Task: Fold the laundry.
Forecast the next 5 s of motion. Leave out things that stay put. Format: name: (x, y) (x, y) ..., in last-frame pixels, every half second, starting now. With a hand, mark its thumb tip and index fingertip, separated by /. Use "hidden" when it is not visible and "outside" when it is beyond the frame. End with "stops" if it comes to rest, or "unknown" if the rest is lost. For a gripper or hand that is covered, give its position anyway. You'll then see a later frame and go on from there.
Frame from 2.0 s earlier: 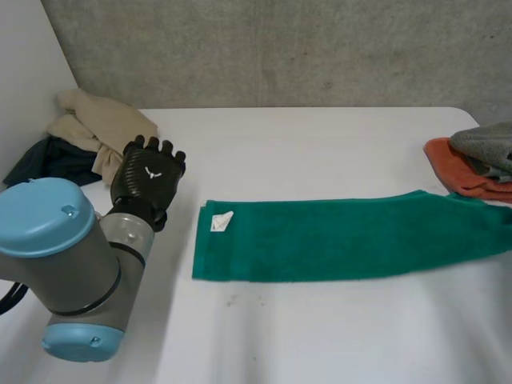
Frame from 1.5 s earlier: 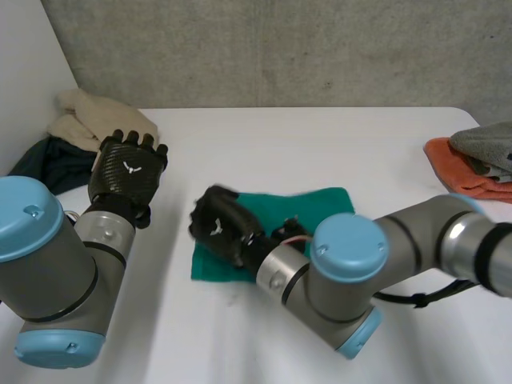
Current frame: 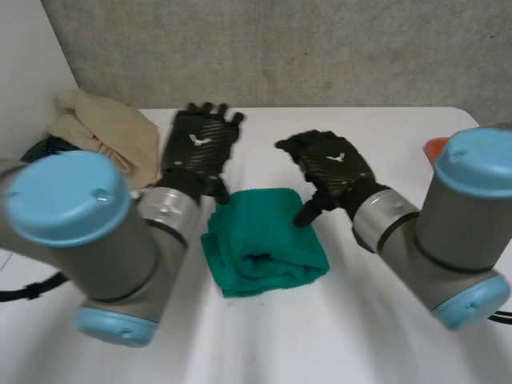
green towel: (264, 242) (261, 245) (258, 247) (254, 246) (256, 243) (259, 240) (262, 236) (262, 227) (294, 182) (443, 75) (491, 135)
left robot hand: (225, 201)/(240, 116) (224, 220)/(240, 151) (224, 238)/(239, 186) (242, 219)/(280, 138) (242, 224)/(279, 144) (242, 225)/(278, 145) (241, 226)/(278, 146) (240, 225)/(277, 145) (238, 219)/(274, 139) (239, 211)/(279, 128) (260, 218)/(308, 131)
right robot hand: (298, 222)/(278, 145) (303, 239)/(279, 170) (307, 256)/(280, 194) (272, 303)/(237, 238) (270, 282)/(246, 238) (277, 279)/(249, 232) (283, 277)/(252, 226) (283, 259)/(254, 210) (320, 198)/(296, 160) (462, 74)/(448, 36) outside

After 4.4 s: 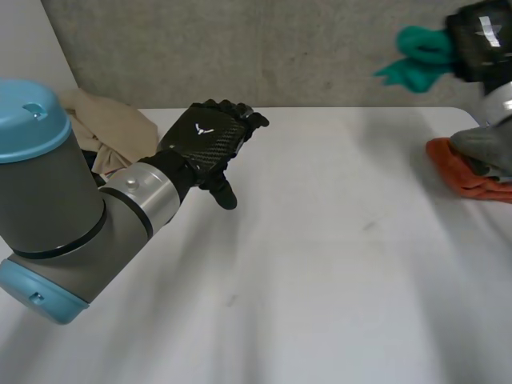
green towel: (430, 60) (491, 134) (492, 138) stops
khaki shorts: (110, 138) (110, 138) (110, 138) (110, 138) (110, 138) (167, 172) (239, 216) (269, 234) (270, 234) (272, 236) (274, 240)
left robot hand: (231, 206)/(267, 123) (271, 231)/(324, 145) (213, 167)/(246, 76) (154, 102)/(168, 8) (114, 154)/(125, 104) (157, 190)/(179, 137) (220, 223)/(256, 155) (222, 230)/(256, 165) (183, 219)/(203, 169) (173, 206)/(188, 162) (183, 191)/(198, 146)
right robot hand: (462, 74)/(448, 36) outside outside (454, 93)/(440, 0) (374, 231)/(338, 160) (382, 246)/(346, 176) (412, 230)/(380, 157) (402, 228)/(368, 160) (365, 237)/(325, 178) (352, 251)/(310, 200) (356, 268)/(314, 225)

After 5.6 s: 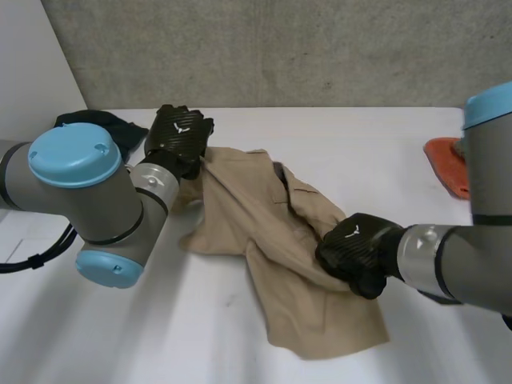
khaki shorts: (276, 244) (275, 259) (282, 268) (286, 265) (290, 258) (275, 201) (236, 101) (240, 174) (263, 211) (262, 215) (260, 216)
left robot hand: (194, 174)/(210, 128) (200, 207)/(224, 155) (204, 251)/(237, 190) (188, 245)/(211, 174) (176, 235)/(182, 169) (197, 234)/(202, 196) outside outside (195, 152)/(211, 74) (206, 274)/(229, 207) (222, 322)/(240, 265)
right robot hand: (360, 290)/(319, 254) (307, 255)/(265, 206) (266, 199)/(221, 142) (289, 183)/(267, 150) (329, 176)/(302, 137) (336, 180)/(307, 138) outside (397, 75)/(381, 32) (363, 164)/(335, 100) (388, 240)/(346, 188) (381, 245)/(348, 213)

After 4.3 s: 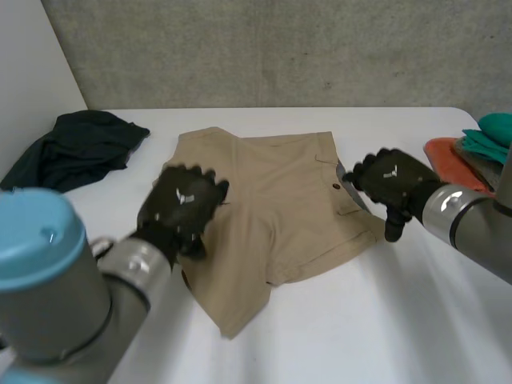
khaki shorts: (262, 214) (261, 215) (266, 222) (278, 231) (282, 234) (282, 234) (282, 234) (299, 244) (314, 248) (314, 250) (314, 245)
left robot hand: (200, 255)/(225, 184) (216, 303)/(236, 242) (219, 324)/(238, 266) (213, 324)/(235, 264) (222, 354)/(247, 294) (219, 352)/(246, 290) (220, 359)/(245, 300) (202, 332)/(232, 273) (212, 276)/(236, 222) (204, 343)/(230, 274) (213, 303)/(235, 251)
right robot hand: (391, 238)/(345, 178) (384, 243)/(347, 203) (393, 248)/(361, 217) (415, 251)/(383, 215) (418, 250)/(390, 213) (420, 253)/(390, 214) (420, 254)/(390, 216) (434, 262)/(400, 225) (428, 257)/(395, 224) (428, 264)/(393, 227) (420, 251)/(387, 210)

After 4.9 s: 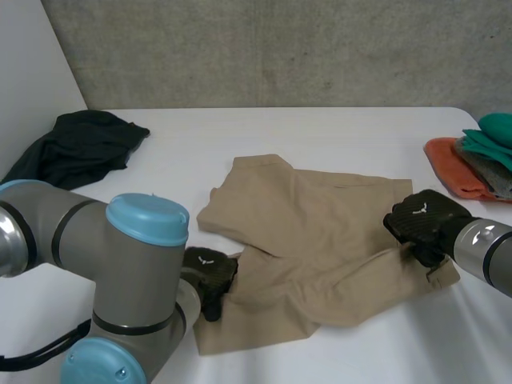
khaki shorts: (314, 250) (317, 226) (321, 202) (322, 195) (336, 198) (310, 180) (306, 186) (306, 188) (303, 193) (301, 198) (298, 202)
left robot hand: (212, 318)/(234, 268) (218, 243)/(236, 184) (224, 169)/(237, 101) (218, 201)/(229, 130) (201, 217)/(211, 141) (187, 211)/(196, 132) (246, 158)/(266, 78) (288, 182)/(312, 115) (276, 186)/(300, 120) (263, 191)/(287, 125) (251, 195)/(275, 130)
right robot hand: (422, 259)/(386, 222) (416, 216)/(389, 166) (411, 173)/(392, 110) (412, 207)/(395, 166) (416, 195)/(397, 166) (276, 212)/(258, 190) (342, 139)/(327, 52) (340, 189)/(322, 128) (342, 190)/(320, 128) (343, 190)/(318, 127) (345, 191)/(316, 127)

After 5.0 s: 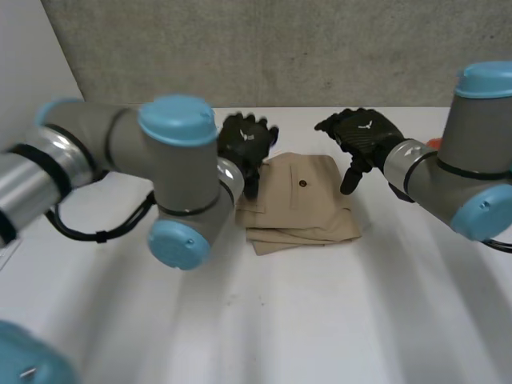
green towel: (492, 141) (492, 141) (492, 141) (492, 141) (492, 141) (492, 141) (492, 141) (493, 145) (494, 157) (496, 168) (496, 168)
khaki shorts: (298, 202) (296, 202) (296, 202) (296, 202) (295, 201) (296, 196) (424, 114) (497, 78) (491, 114) (485, 150) (485, 150)
left robot hand: (251, 195)/(275, 130) (271, 221)/(312, 142) (277, 232)/(324, 148) (275, 233)/(322, 149) (273, 231)/(319, 147) (273, 230)/(319, 146) (273, 218)/(320, 130) (272, 206)/(320, 115) (270, 194)/(317, 99) (267, 182)/(314, 84) (122, 165)/(138, 104)
right robot hand: (345, 191)/(316, 127) (333, 226)/(303, 173) (326, 244)/(296, 191) (325, 246)/(294, 188) (322, 238)/(295, 184) (320, 216)/(298, 179) (440, 121)/(423, 75) (510, 64)/(498, 12) outside outside (358, 239)/(316, 168)

